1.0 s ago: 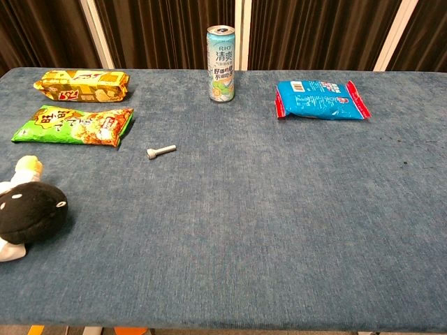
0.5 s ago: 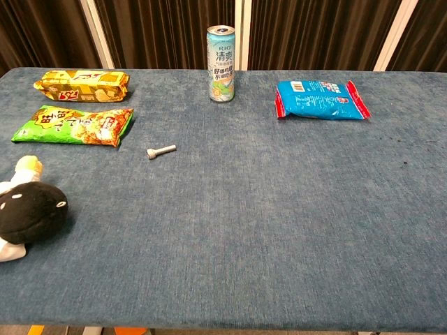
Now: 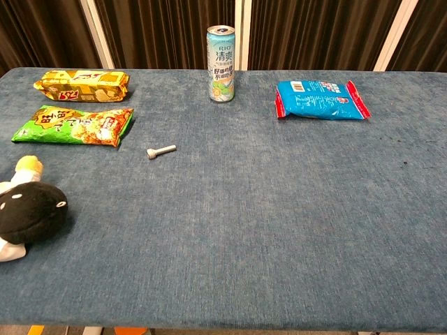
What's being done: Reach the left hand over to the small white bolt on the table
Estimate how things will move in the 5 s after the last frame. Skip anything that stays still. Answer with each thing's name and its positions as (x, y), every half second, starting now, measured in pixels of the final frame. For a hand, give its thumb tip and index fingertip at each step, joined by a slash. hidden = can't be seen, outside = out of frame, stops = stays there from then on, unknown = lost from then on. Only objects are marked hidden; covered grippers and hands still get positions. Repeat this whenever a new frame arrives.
small white metal bolt: (161, 151) (161, 151) (161, 151) (162, 154) (165, 158) (165, 158) (166, 158) (168, 157) (170, 149) stops
white robot hand with black fingers: outside (119, 134)/(147, 100) (157, 157)/(163, 136) (177, 160)/(168, 150) (179, 165)/(176, 154) (168, 166)/(175, 152) (169, 165)/(174, 155) (175, 163)/(178, 154) (173, 150)/(175, 144) (170, 147)/(170, 142) (156, 136)/(171, 112)

